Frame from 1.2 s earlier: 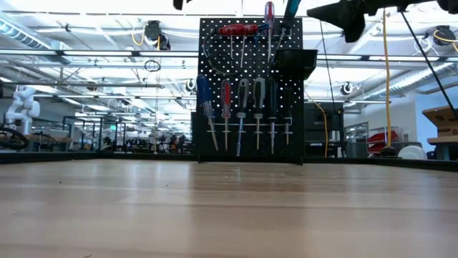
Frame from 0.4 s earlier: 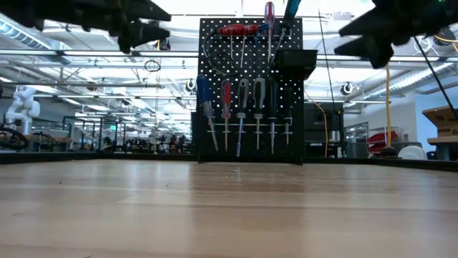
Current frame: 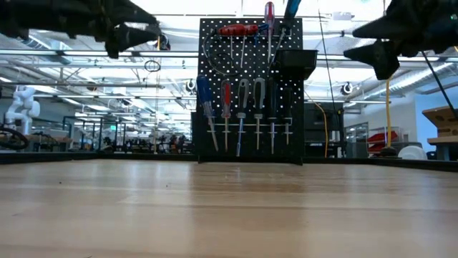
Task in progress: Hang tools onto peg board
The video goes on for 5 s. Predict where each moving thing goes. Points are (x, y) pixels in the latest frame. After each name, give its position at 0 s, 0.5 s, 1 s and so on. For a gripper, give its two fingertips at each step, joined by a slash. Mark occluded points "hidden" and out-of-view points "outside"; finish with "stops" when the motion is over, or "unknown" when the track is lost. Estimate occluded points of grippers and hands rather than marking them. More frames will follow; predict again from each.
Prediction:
robot's left gripper: (158, 33)/(158, 18) (143, 51)/(143, 37) (130, 56)/(129, 42) (129, 67)/(124, 53) (128, 76)/(124, 64) stops
robot's right gripper: (351, 35)/(343, 53) (355, 61)/(349, 77) (358, 66)/(351, 82) (363, 70)/(353, 86) stops

